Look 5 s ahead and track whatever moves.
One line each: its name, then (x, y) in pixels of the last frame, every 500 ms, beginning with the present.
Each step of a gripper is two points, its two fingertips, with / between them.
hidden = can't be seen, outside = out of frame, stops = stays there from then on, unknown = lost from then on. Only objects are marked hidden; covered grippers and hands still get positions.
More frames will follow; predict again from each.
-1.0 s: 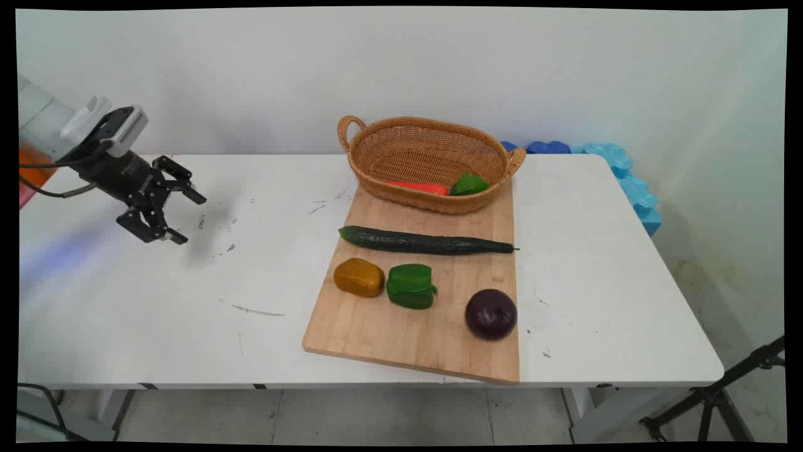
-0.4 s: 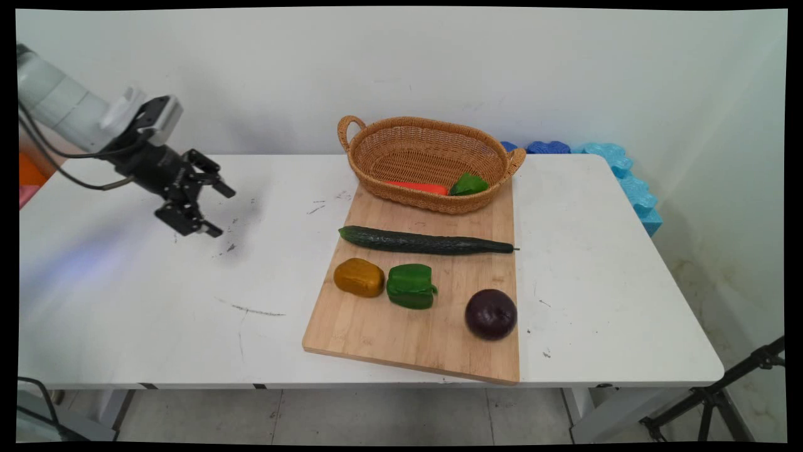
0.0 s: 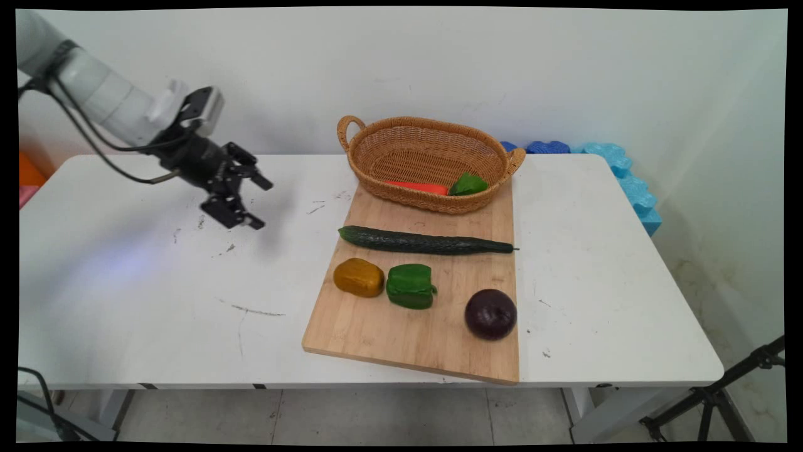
long dark green cucumber: (424, 244) (424, 244) (424, 244) (424, 244) (424, 244) (424, 242) (423, 241) (427, 225) (432, 208) (430, 166) (427, 137)
black robot gripper: (271, 187)/(262, 226) (325, 180)/(323, 219) (355, 188)/(353, 225) (378, 199)/(377, 236) (401, 211)/(400, 246) (406, 222)/(406, 250) (409, 232)/(409, 254) (413, 217)/(413, 238) (417, 201)/(418, 222) (416, 159)/(416, 180) (412, 132)/(413, 152)

